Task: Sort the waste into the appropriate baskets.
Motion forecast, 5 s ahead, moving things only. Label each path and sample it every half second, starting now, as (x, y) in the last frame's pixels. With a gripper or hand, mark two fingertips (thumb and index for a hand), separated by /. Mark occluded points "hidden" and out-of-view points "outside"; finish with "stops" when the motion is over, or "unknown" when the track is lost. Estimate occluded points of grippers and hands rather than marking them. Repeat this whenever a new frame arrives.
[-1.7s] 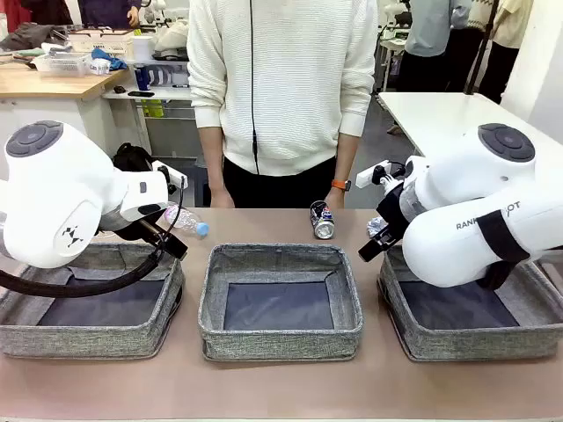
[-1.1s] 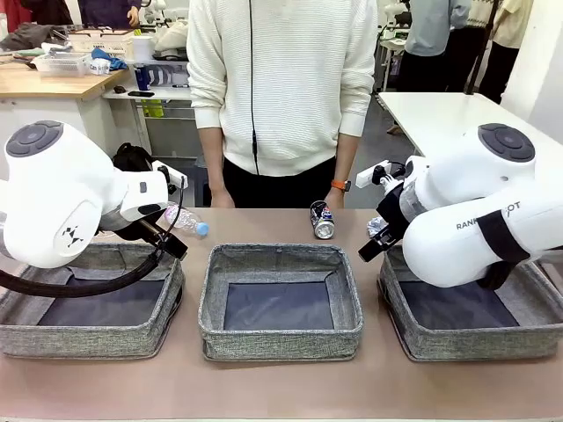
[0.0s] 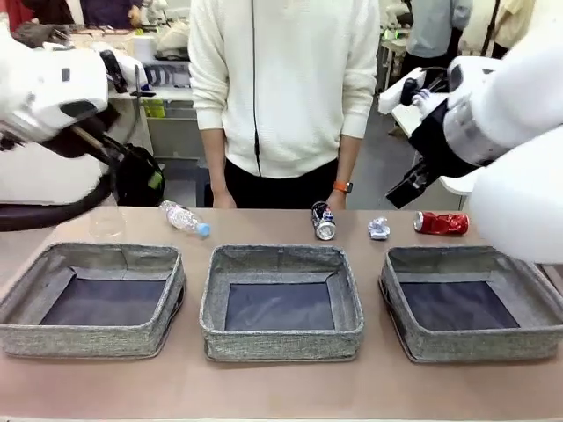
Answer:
hand on the right: (325, 215)/(332, 225) (325, 215)/(331, 225) (325, 215)/(331, 225) (324, 215)/(331, 225) (323, 215)/(329, 225) (323, 215)/(330, 225) (324, 215)/(331, 225) (351, 197)/(364, 206) (384, 174)/(406, 183) (398, 172)/(426, 193) (398, 173)/(425, 193)
robot's left gripper: (148, 176)/(112, 154) (146, 178)/(112, 158) (65, 112)/(72, 135) (56, 100)/(61, 134) (79, 96)/(82, 130) (70, 90)/(73, 125) stops
robot's right gripper: (423, 163)/(389, 195) (432, 167)/(397, 198) (537, 148)/(503, 147) outside outside/(561, 66) (561, 121)/(540, 94) (532, 168)/(512, 126) (532, 168)/(512, 129) stops

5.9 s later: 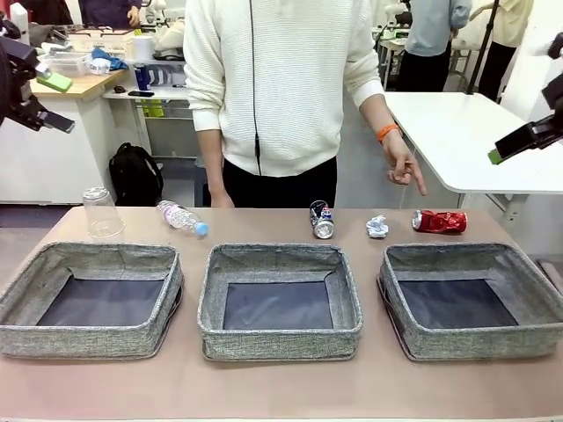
crushed red soda can: (440, 222) (440, 222) (440, 222) (440, 222) (440, 222) (440, 222) (440, 222) (442, 222) (444, 222) (450, 218) (456, 206)
robot's right gripper: (534, 145)/(492, 157) (531, 180)/(502, 205) (478, 184)/(471, 211) (474, 190)/(467, 215) (461, 199)/(460, 219) (449, 206)/(452, 223) (440, 214)/(445, 231) (440, 221)/(443, 231) (440, 225)/(442, 230) (442, 228)/(443, 230) (444, 225)/(444, 225)

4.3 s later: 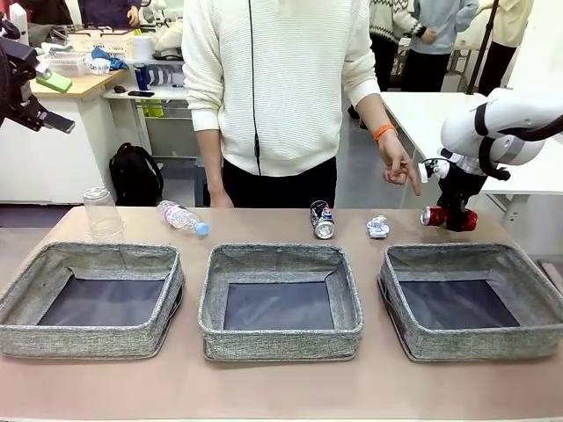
crushed red soda can: (449, 218) (453, 214) (461, 195) (475, 180) (489, 164) (463, 115) (404, 121) (312, 124) (310, 121) (297, 101) (284, 81)
hand on the left: (232, 216)/(224, 227) (232, 216)/(224, 227) (229, 217)/(221, 228) (219, 216)/(211, 227) (208, 215)/(201, 226) (213, 213)/(205, 224) (238, 215)/(230, 225) stops
hand on the right: (393, 174)/(419, 195) (393, 174)/(418, 195) (384, 178)/(407, 199) (347, 195)/(362, 211) (311, 211)/(317, 223) (316, 212)/(323, 223) (326, 213)/(333, 223) stops
robot's right gripper: (440, 226)/(442, 230) (443, 229)/(443, 230) (453, 198)/(453, 198) (479, 169)/(479, 169) (470, 177)/(470, 177) (435, 135)/(435, 134) (363, 151)/(363, 151) (297, 149)/(297, 149) (292, 144)/(292, 144) (269, 81)/(269, 81) (269, 98)/(269, 98)

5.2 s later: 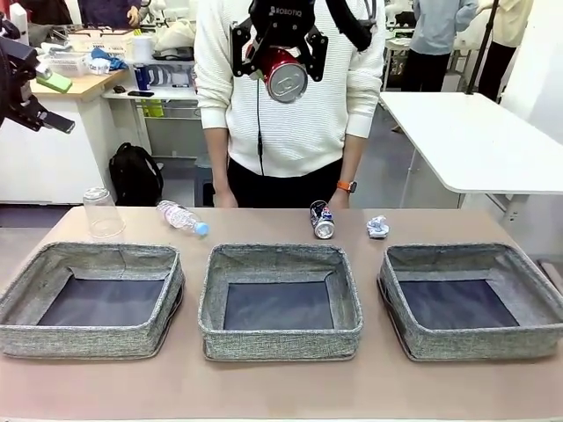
crushed red soda can: (279, 73) (279, 73) (279, 73) (279, 73) (279, 73) (279, 73) (271, 81) (229, 124) (188, 166) (147, 192) (106, 215)
hand on the left: (237, 214)/(229, 224) (236, 214)/(228, 224) (236, 214)/(228, 224) (237, 200)/(232, 209) (204, 187)/(192, 201) (152, 200)/(125, 223) (154, 204)/(126, 227) (152, 203)/(125, 226) (151, 202)/(123, 225) outside outside
robot's left gripper: (71, 92)/(74, 127) (71, 92)/(74, 127) (71, 92)/(74, 127) (71, 92)/(74, 127) (71, 92)/(74, 127) (71, 92)/(74, 127) (71, 92)/(74, 127) (56, 103)/(60, 136) outside outside outside
robot's right gripper: (271, 100)/(271, 100) (270, 100)/(270, 100) (270, 100)/(270, 100) (270, 100)/(270, 100) (270, 100)/(270, 100) (270, 100)/(270, 100) (270, 100)/(270, 100) (265, 107)/(265, 107) (176, 175)/(175, 175) (136, 213)/(136, 213) (112, 223)/(112, 223)

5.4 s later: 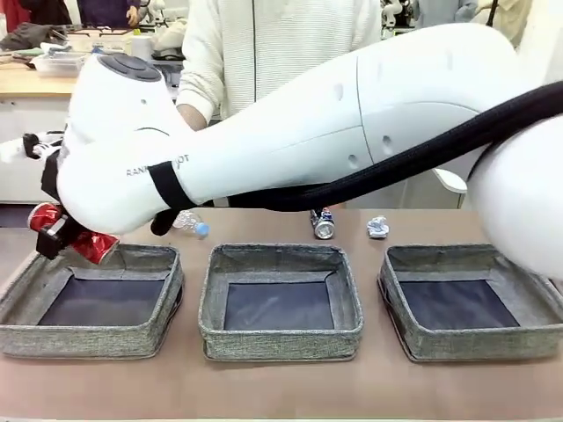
crushed red soda can: (74, 233) (80, 232) (98, 269) (108, 295) stops
hand on the left: outside outside outside outside outside (211, 213)/(203, 224) (214, 213)/(206, 224) (223, 214)/(215, 225) (232, 214)/(224, 225) (240, 214)/(232, 224) (236, 215)/(228, 226)
hand on the right: (326, 214)/(333, 224) (326, 214)/(333, 224) (326, 214)/(333, 224) (322, 213)/(329, 224) (315, 212)/(322, 223) (308, 210)/(315, 223) (309, 211)/(316, 223) (317, 213)/(324, 224) (325, 214)/(331, 224) (333, 214)/(339, 225) (331, 215)/(337, 226)
robot's right gripper: (68, 245)/(68, 246) (91, 225)/(59, 247) (97, 226)/(59, 252) (99, 225)/(60, 253) (150, 197)/(110, 222) (228, 187)/(176, 221) (244, 190)/(184, 214) (349, 192)/(283, 170) (426, 198)/(385, 159) (412, 210)/(365, 174) outside

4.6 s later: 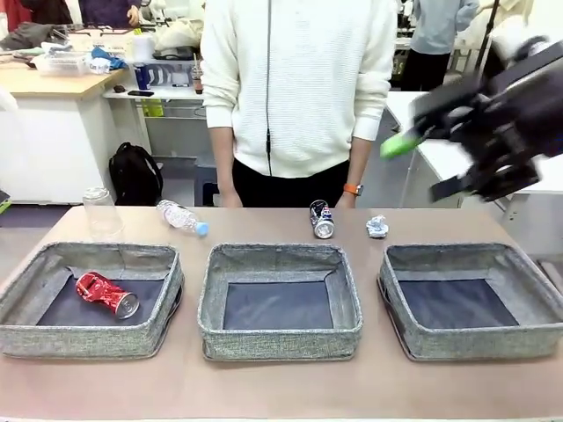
hand on the left: (242, 214)/(234, 224) (235, 215)/(227, 226) (233, 216)/(225, 227) (233, 216)/(225, 227) (233, 216)/(225, 227) (236, 212)/(229, 223) (230, 192)/(224, 202) (167, 173)/(141, 185) (156, 170)/(126, 183) stops
robot's left gripper: outside outside outside outside/(0, 206) outside outside outside outside outside (16, 208)/(47, 212) (12, 214)/(46, 220)
robot's right gripper: (433, 196)/(392, 151) outside outside outside stops

